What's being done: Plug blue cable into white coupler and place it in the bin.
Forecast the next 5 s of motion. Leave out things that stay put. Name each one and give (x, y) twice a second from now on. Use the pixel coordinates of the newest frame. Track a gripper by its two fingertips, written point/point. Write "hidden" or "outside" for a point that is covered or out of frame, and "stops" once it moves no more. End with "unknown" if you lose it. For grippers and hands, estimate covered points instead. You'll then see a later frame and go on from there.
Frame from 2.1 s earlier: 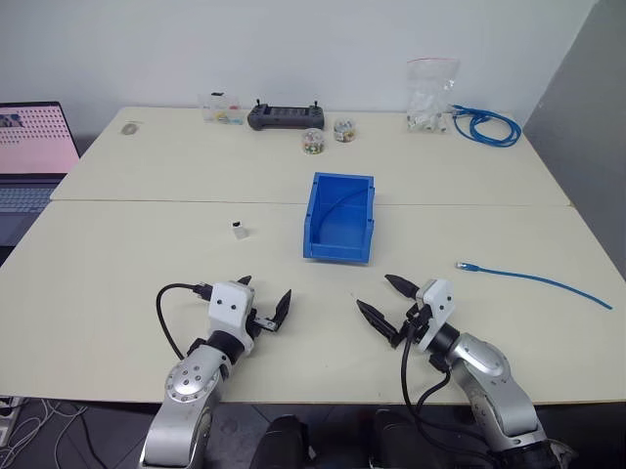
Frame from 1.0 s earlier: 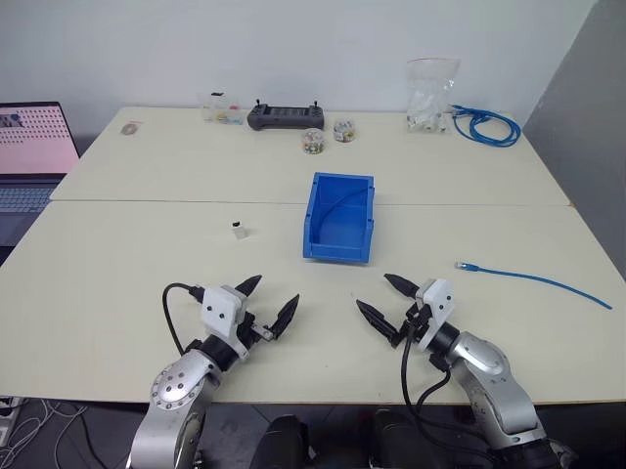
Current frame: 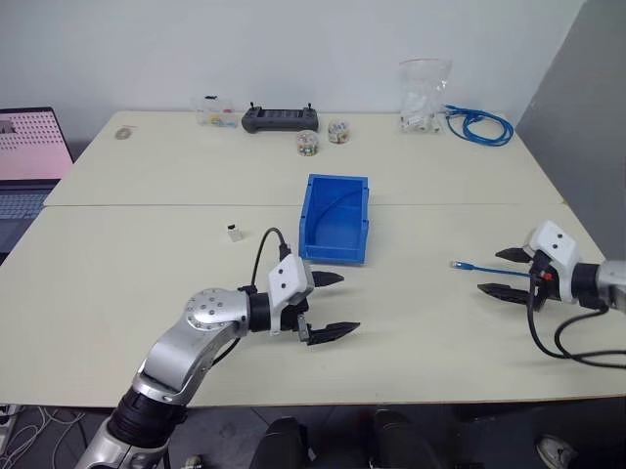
short blue ethernet cable: (535, 279) (528, 284) (518, 290) (436, 312) (358, 333) (354, 334) (355, 334) (360, 334) (372, 332) (415, 286) (462, 226)
left gripper: (344, 278)/(360, 323) (351, 277)/(366, 323) (358, 274)/(372, 320) (298, 294)/(310, 341) (238, 314)/(249, 361) (251, 299)/(260, 344) (270, 296)/(273, 335) (280, 309)/(279, 332) (291, 321)/(291, 332) (324, 303)/(324, 310) (356, 274)/(358, 279)
right gripper: (495, 254)/(477, 285) (480, 261)/(471, 280) (459, 269)/(457, 274) (379, 298)/(377, 303) (300, 319)/(299, 329) (314, 310)/(314, 337) (337, 298)/(334, 332) (348, 291)/(342, 325) (360, 297)/(354, 333) (370, 290)/(361, 322) (369, 270)/(360, 293)

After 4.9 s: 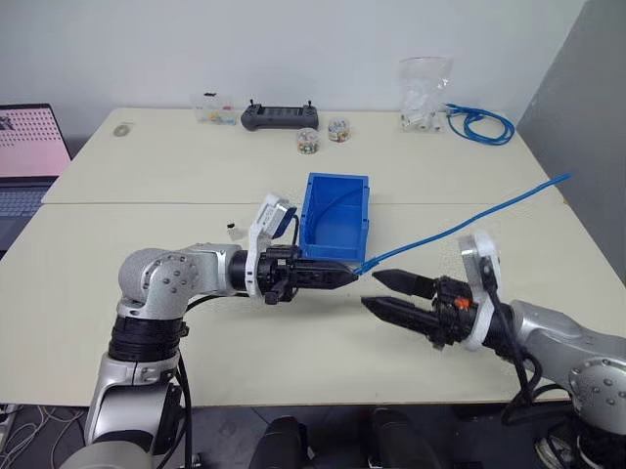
short blue ethernet cable: (462, 226) (464, 227) (471, 228) (468, 229) (467, 225) (462, 223) (460, 222) (460, 223) (457, 234) (453, 249) (411, 250)
white coupler: (240, 231) (240, 231) (240, 231) (240, 231) (240, 231) (240, 231) (240, 231) hidden hidden (327, 319) (328, 320)
left gripper: (356, 274)/(358, 278) (357, 276)/(359, 280) (355, 280)/(357, 285) (348, 276)/(350, 283) (282, 264)/(307, 278) (202, 248)/(254, 249) (216, 233)/(269, 233) (233, 229)/(253, 229) (273, 263)/(283, 270) (319, 305)/(323, 321) (330, 314)/(333, 331)
right gripper: (372, 274)/(361, 299) (360, 254)/(355, 268) (357, 263)/(355, 269) (355, 264)/(353, 270) (355, 262)/(353, 268) (353, 262)/(351, 267) (351, 262)/(349, 267) (352, 262)/(350, 268) (353, 278)/(351, 285) (353, 299)/(351, 306) (328, 302)/(326, 310)

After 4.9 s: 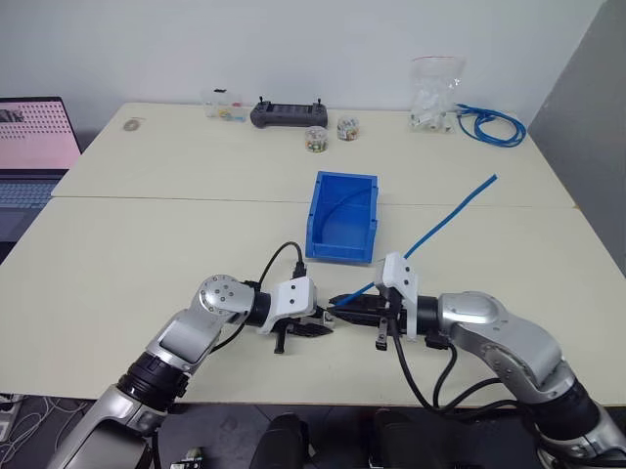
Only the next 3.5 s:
short blue ethernet cable: (414, 249) (400, 254) (393, 252) (384, 251) (375, 249) (386, 235) (411, 214) (431, 178)
white coupler: (328, 320) (328, 320) (327, 321) (326, 321) (326, 321) (326, 307) (326, 282) (323, 244)
left gripper: (330, 314)/(334, 331) (330, 315)/(333, 332) (329, 315)/(332, 332) (329, 315)/(332, 333) (329, 316)/(332, 333) (314, 291)/(324, 312) (290, 251)/(309, 277) (272, 220)/(302, 253)
right gripper: (329, 301)/(327, 309) (327, 305)/(325, 314) (326, 303)/(324, 312) (324, 306)/(322, 314) (322, 308)/(320, 317) (325, 293)/(323, 302) (330, 266)/(328, 276) (332, 226)/(329, 234)

